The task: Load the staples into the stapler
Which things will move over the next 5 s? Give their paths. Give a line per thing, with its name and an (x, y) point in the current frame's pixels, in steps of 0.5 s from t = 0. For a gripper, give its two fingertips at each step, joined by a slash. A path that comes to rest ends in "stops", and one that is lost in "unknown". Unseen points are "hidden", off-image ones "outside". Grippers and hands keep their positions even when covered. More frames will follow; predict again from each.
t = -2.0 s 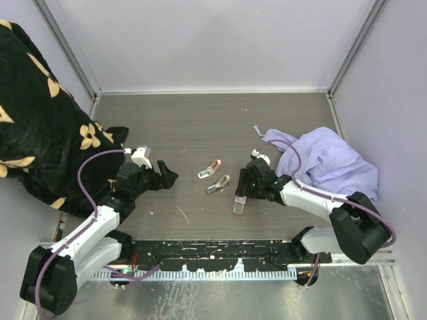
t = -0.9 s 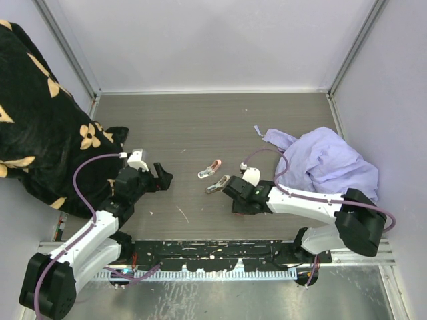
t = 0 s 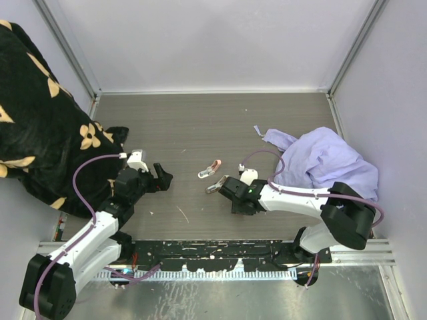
robot's right gripper: (237, 210)/(243, 211) (237, 210)/(243, 210) (237, 208)/(243, 209) (230, 198)/(236, 198) (211, 189)/(216, 187) stops

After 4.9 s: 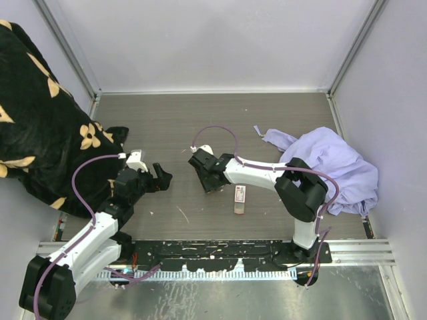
robot's right gripper: (208, 188)/(216, 185) (207, 186)/(214, 183) (203, 185)/(215, 181) (203, 186)/(216, 182) (205, 182)/(216, 178) (234, 198)/(245, 198) (236, 204)/(245, 204) stops

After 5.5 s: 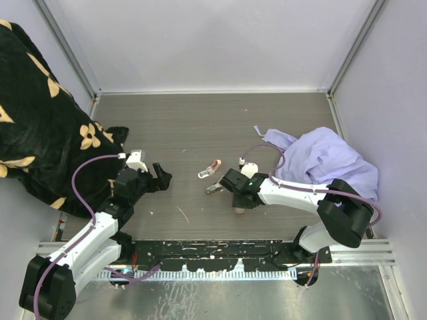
robot's right gripper: (238, 204)/(244, 205) (236, 204)/(243, 205) (237, 205)/(244, 205) (237, 205)/(244, 206) (238, 205)/(244, 206) (239, 200)/(244, 200) (217, 186)/(223, 185) (201, 177)/(206, 175) (203, 172)/(208, 170) stops

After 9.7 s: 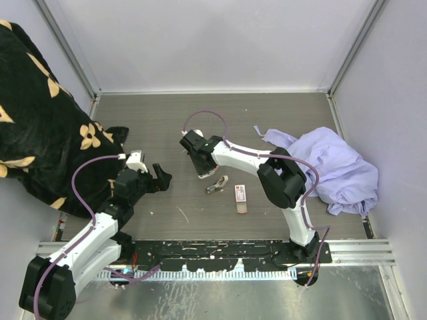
robot's left gripper: (152, 176)/(170, 175) (152, 176)/(170, 175) (152, 176)/(170, 175) (152, 176)/(170, 175) (152, 176)/(170, 175) (153, 176)/(171, 175) (179, 179)/(192, 185) (184, 180)/(193, 184) (181, 177)/(190, 181) stops

